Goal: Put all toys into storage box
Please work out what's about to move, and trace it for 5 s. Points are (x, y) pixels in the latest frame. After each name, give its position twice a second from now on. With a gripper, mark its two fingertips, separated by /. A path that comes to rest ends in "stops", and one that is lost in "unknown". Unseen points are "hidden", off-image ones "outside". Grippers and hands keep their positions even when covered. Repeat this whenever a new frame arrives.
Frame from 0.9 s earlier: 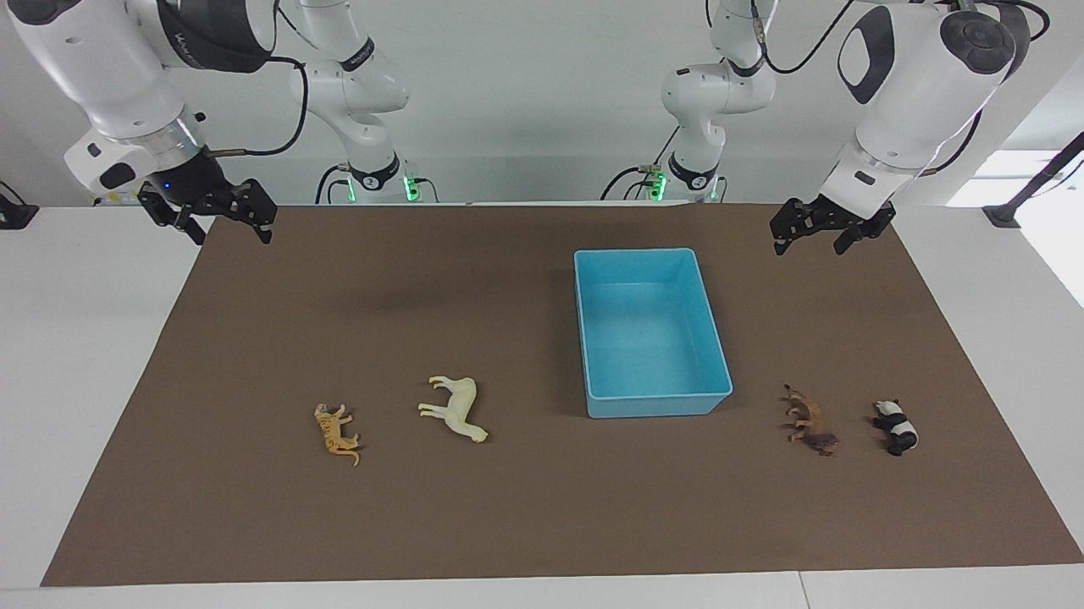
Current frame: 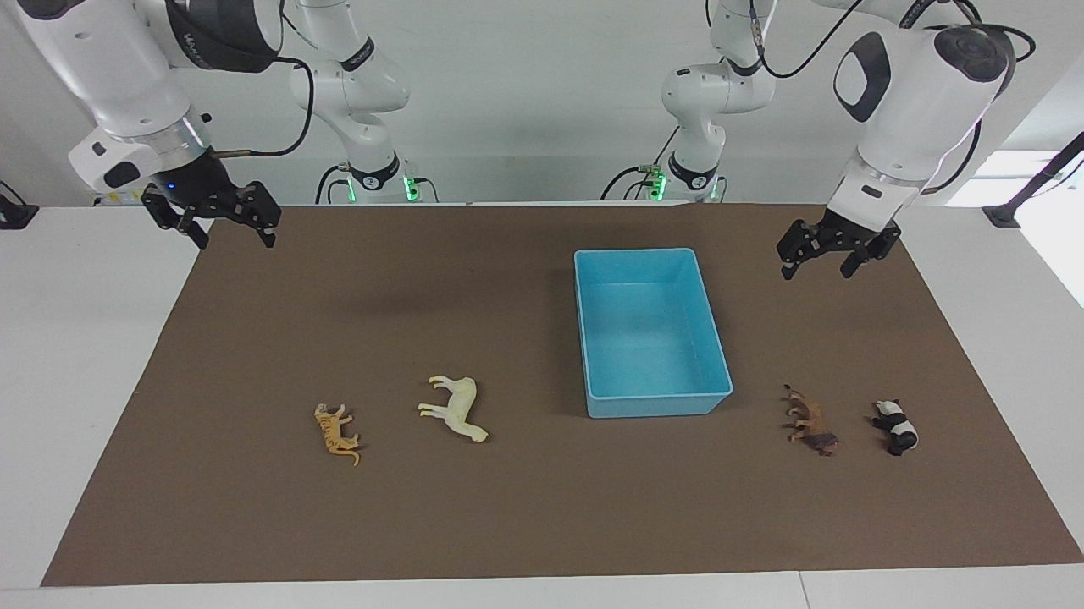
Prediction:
brown toy lion: (811, 423) (811, 423) (811, 423) (816, 424) (806, 404) (733, 349) (635, 324) (601, 318) stops
cream toy horse: (456, 408) (456, 408) (456, 408) (456, 408) (456, 408) (456, 410) (457, 410) (505, 387) (619, 343) (657, 351) (657, 362)
robot's left gripper: (789, 272)/(844, 269) (783, 386)/(828, 381) (786, 411)/(831, 406) (791, 412)/(820, 409) (800, 402)/(826, 395) (671, 323)/(699, 315) (700, 325)/(747, 313) (870, 387)/(916, 373) (890, 440)/(937, 428) (878, 439)/(925, 427) (892, 436)/(912, 431)
robot's right gripper: (205, 244)/(267, 243) (323, 312)/(381, 310) (406, 360)/(458, 359) (415, 385)/(464, 385) (421, 401)/(469, 401) (431, 406)/(473, 406) (446, 408)/(466, 409) (506, 374)/(530, 376) (643, 325)/(666, 320) (617, 321)/(662, 319) (502, 357)/(557, 355)

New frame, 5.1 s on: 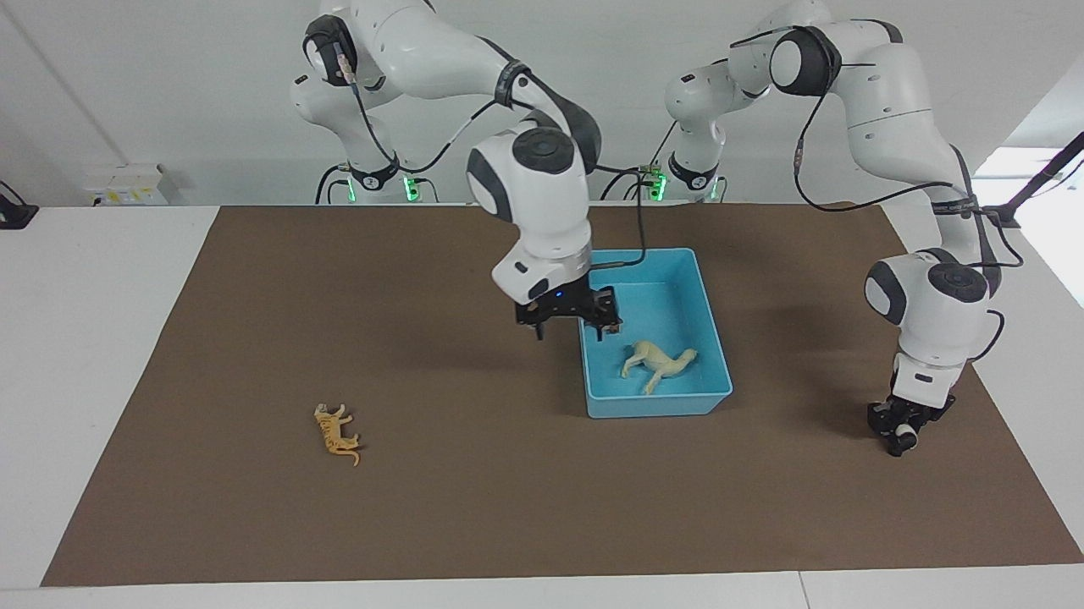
toy panda: (898, 428) (817, 371) (683, 359) (689, 372) stops
orange toy tiger: (337, 431) (337, 431) (337, 431) (337, 431) (354, 431) (571, 357) (638, 344) stops
robot's left gripper: (891, 434)/(910, 429) (815, 380)/(834, 370) (683, 345)/(716, 329) (760, 299)/(806, 280) (763, 250)/(815, 238) (772, 239)/(821, 233) (759, 240)/(809, 237) stops
robot's right gripper: (476, 370)/(531, 366) (334, 425)/(387, 407) (315, 438)/(364, 416) (317, 441)/(349, 427) (346, 434)/(363, 427) (553, 361)/(571, 356) (630, 348)/(654, 341) (594, 331)/(648, 323) (336, 383)/(400, 374) (227, 334)/(287, 329) (222, 263)/(284, 262)

